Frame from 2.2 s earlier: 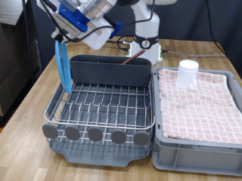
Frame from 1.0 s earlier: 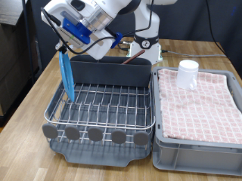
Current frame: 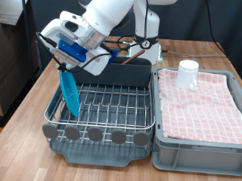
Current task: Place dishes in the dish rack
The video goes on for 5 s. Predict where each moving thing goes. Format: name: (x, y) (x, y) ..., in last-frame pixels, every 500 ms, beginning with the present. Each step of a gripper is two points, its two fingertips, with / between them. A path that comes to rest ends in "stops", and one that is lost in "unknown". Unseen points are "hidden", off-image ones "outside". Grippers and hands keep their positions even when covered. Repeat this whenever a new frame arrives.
gripper: (59, 69)/(60, 69) (60, 72)/(60, 73) (53, 70)/(71, 77) (52, 70)/(79, 75) (49, 61)/(78, 66) (50, 54)/(80, 59) (75, 53)/(104, 57) (108, 54)/(137, 57) (118, 50)/(146, 52) (150, 39)/(177, 41) (181, 34)/(208, 36)

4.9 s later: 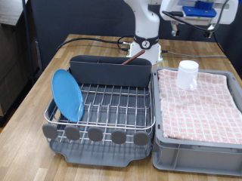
gripper: (175, 35)/(202, 37) (199, 32)/(225, 33) (194, 35)/(217, 36) (192, 41)/(214, 39) (201, 53)/(222, 50) (200, 66)/(220, 64) (193, 78)/(213, 75) (189, 83)/(208, 80) (185, 86)/(204, 82) (190, 86)/(198, 84) (193, 83)/(195, 83)

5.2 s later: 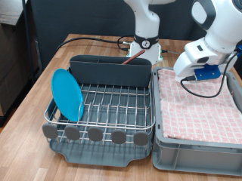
white mug: (187, 69) (189, 63) (188, 57) (185, 59) (178, 63) (170, 68) (162, 74) (156, 87) (150, 99) (145, 112) (142, 125)
gripper: (193, 80)/(195, 80) (197, 72)/(198, 71) (199, 63)/(201, 64) (195, 64)/(197, 64) (181, 72)/(184, 72) (176, 76)/(179, 76) (168, 78)/(171, 78) (161, 85)/(164, 85) (154, 103)/(157, 103) (145, 120)/(148, 120) (140, 134)/(143, 134)

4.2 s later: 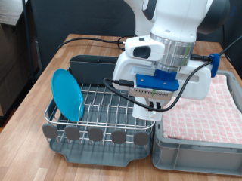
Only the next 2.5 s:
white mug: (147, 104) (144, 117) (141, 130) (141, 146) (141, 148) (141, 148)
gripper: (150, 110)/(153, 111) (143, 125)/(146, 126) (139, 139)/(142, 140) (138, 146)/(143, 147) (132, 142)/(160, 143) (132, 131)/(167, 131)

